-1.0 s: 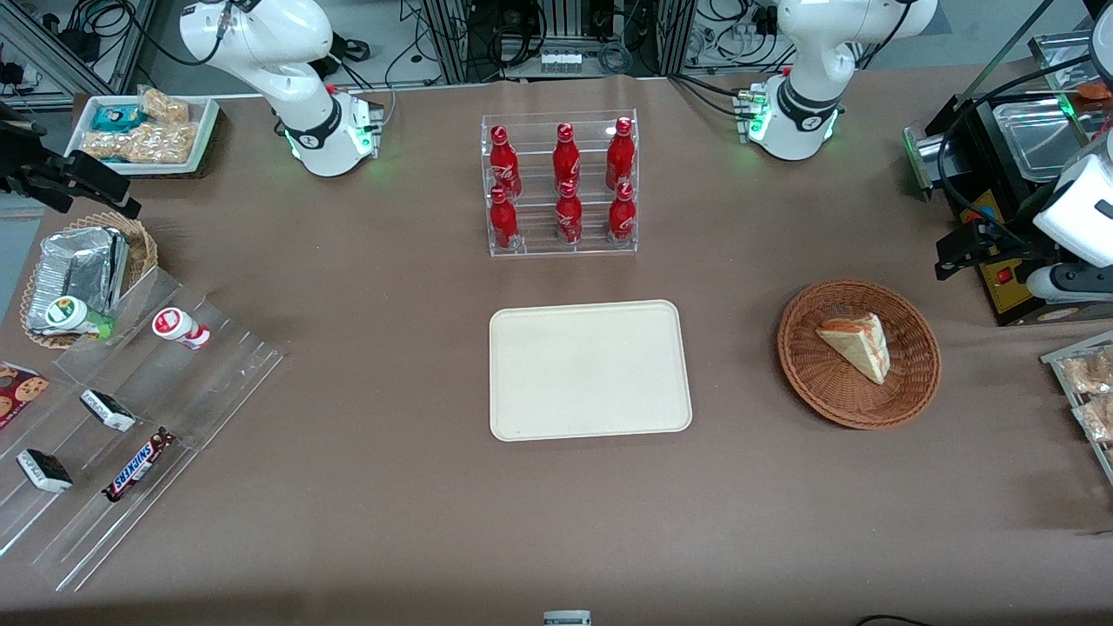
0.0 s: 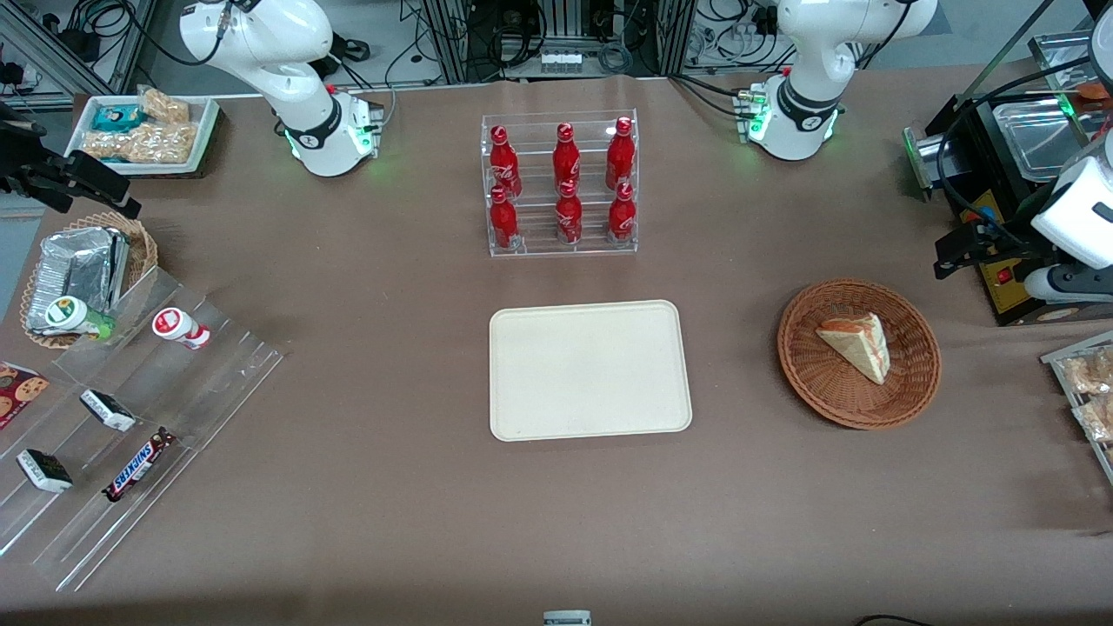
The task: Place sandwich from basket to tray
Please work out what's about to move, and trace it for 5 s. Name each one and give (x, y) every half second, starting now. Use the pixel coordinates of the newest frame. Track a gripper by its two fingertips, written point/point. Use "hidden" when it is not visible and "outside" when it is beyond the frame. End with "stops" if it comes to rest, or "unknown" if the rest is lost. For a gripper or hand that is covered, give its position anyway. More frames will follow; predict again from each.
triangular sandwich: (859, 346) (859, 346) (859, 346) (859, 346) (856, 348) (851, 351) (805, 359) (687, 376) (600, 379) (583, 376) (583, 376)
gripper: (940, 272)/(1012, 275) (910, 283)/(974, 284) (863, 316)/(918, 315) (864, 327)/(906, 307) (862, 348)/(882, 309) (857, 346)/(866, 324) (821, 348)/(829, 337) (677, 363)/(685, 358) (593, 358)/(600, 355) (579, 355)/(587, 353) (573, 356)/(594, 350)

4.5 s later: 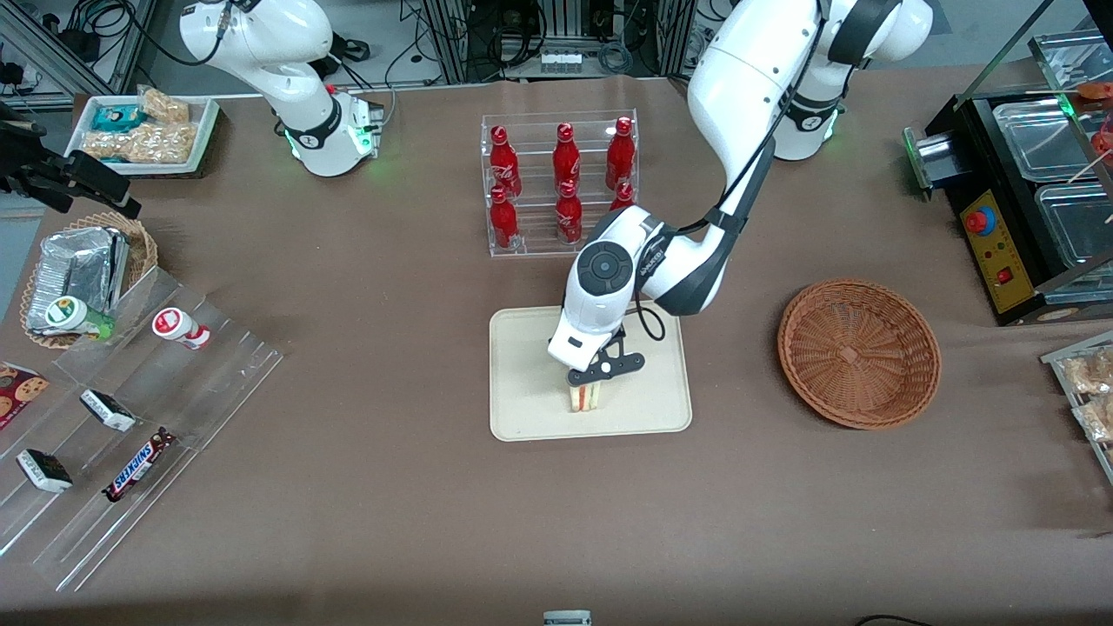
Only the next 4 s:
gripper: (579, 355)/(587, 353) (573, 356)/(594, 350) (580, 367)/(630, 351) (696, 375)/(749, 357) (828, 348)/(885, 333) (896, 294)/(960, 287) (912, 268)/(979, 268) (930, 259)/(1001, 261) (939, 259)/(1012, 260)

